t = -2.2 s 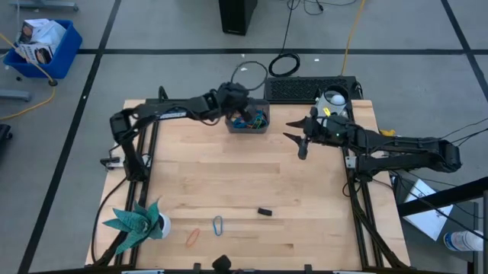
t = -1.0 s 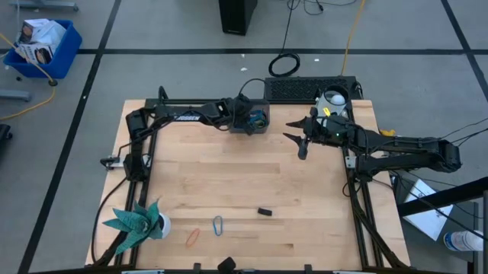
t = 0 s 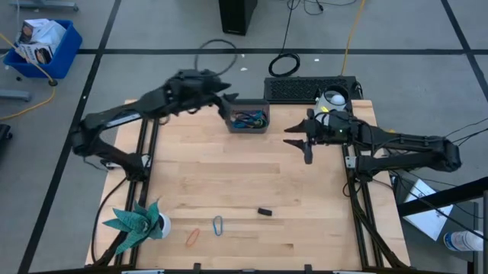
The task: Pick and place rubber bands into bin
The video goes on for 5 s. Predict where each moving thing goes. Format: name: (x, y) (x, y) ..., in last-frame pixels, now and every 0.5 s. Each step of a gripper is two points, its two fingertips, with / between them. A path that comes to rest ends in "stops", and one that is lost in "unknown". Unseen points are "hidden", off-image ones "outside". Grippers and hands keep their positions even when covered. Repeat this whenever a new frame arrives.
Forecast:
black rubber band: (265, 212) (265, 212) hidden hidden hidden hidden hidden hidden hidden (261, 157) (266, 101)
robot's left gripper: (231, 85)/(238, 94) (216, 93)/(222, 103) (203, 114)/(207, 123) (202, 117)/(206, 127) stops
robot's right gripper: (284, 140)/(285, 131) (279, 164)/(277, 155) (265, 191)/(263, 182) (260, 210)/(259, 202) (259, 213)/(259, 205) (260, 215)/(260, 207) (260, 215)/(260, 207) (260, 213)/(261, 208) (260, 211)/(260, 210) (259, 156)/(259, 155) (267, 98)/(267, 98)

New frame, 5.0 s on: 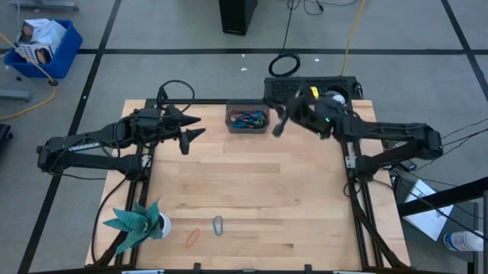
black rubber band: (266, 101) (255, 104) (251, 115) (250, 117) stops
robot's left gripper: (201, 119)/(205, 129) (201, 119)/(205, 129) (201, 119)/(205, 129) (201, 119)/(205, 128) (201, 119)/(205, 128) (201, 119)/(205, 128) (202, 121)/(206, 131) (216, 136)/(215, 148) (224, 176)/(222, 184) (222, 202)/(220, 209) (219, 211)/(218, 218)
robot's right gripper: (267, 98)/(267, 98) (253, 98)/(253, 98) (253, 110)/(253, 110) (257, 114)/(257, 114) (255, 114)/(256, 112) (254, 115)/(257, 110) (260, 107)/(263, 100) (283, 118)/(286, 111) (284, 122)/(287, 115) stops

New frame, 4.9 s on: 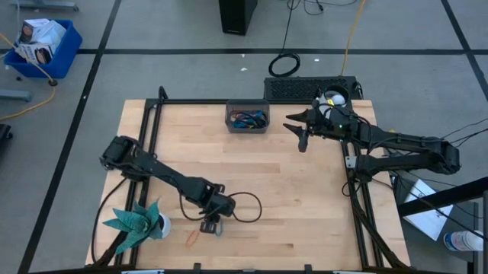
blue rubber band: (218, 225) (218, 225) (218, 223) (219, 221) (220, 207) (225, 151) (233, 109) (239, 117) (243, 120) stops
robot's left gripper: (220, 211)/(219, 218) (218, 212)/(217, 219) (218, 213)/(217, 218) (217, 216)/(217, 216) (222, 202)/(222, 202) (229, 141)/(229, 141) (236, 94)/(236, 94) (241, 102)/(241, 102) (242, 113)/(243, 113) stops

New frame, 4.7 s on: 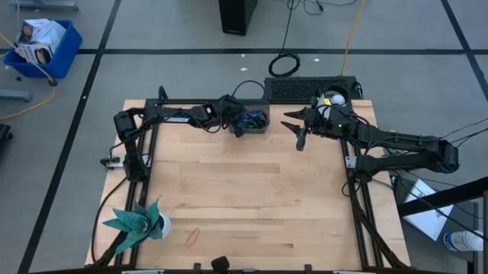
robot's left gripper: (242, 114)/(244, 116) (242, 114)/(244, 116) (235, 102)/(236, 104) (214, 129)/(214, 133) (201, 169)/(201, 180) (196, 206)/(197, 218) (200, 219)/(202, 231) (194, 227)/(200, 237) stops

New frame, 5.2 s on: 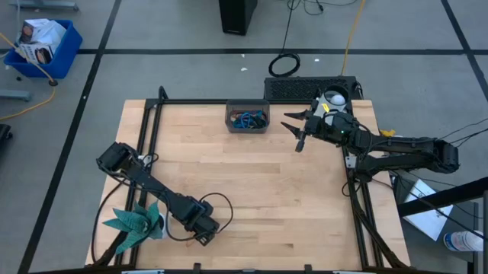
orange rubber band: hidden hidden hidden (214, 202) (215, 125) (236, 101) (239, 116) (239, 119) (238, 122) stops
robot's left gripper: (193, 226)/(201, 234) (195, 229)/(199, 233) (202, 230)/(202, 230) (217, 202)/(217, 203) (213, 118)/(213, 119) (234, 94)/(234, 94) (241, 109)/(241, 109) (240, 114)/(240, 114) (236, 112)/(242, 118) (222, 89)/(230, 100) (194, 95)/(200, 107)
robot's right gripper: (281, 121)/(284, 114) (281, 121)/(284, 114) (281, 121)/(284, 114) (281, 121)/(284, 114) (283, 115)/(287, 108) (284, 115)/(287, 107) (283, 116)/(286, 109) (283, 117)/(286, 109) (283, 117)/(286, 110) (307, 109)/(312, 103) (319, 117)/(323, 111)

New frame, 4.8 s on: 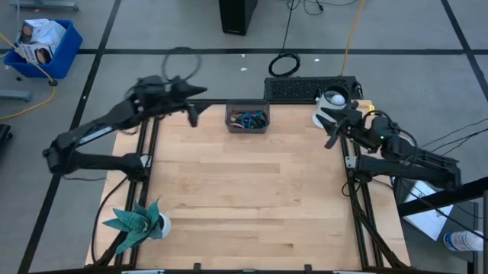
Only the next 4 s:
robot's left gripper: (208, 90)/(214, 102) (182, 107)/(186, 118) (171, 115)/(175, 125) (181, 123)/(185, 132) (185, 127)/(190, 136) stops
robot's right gripper: (316, 114)/(320, 108) (317, 121)/(321, 115) (323, 124)/(327, 118) (317, 127)/(320, 121) (316, 128)/(319, 122) (310, 135)/(313, 130) stops

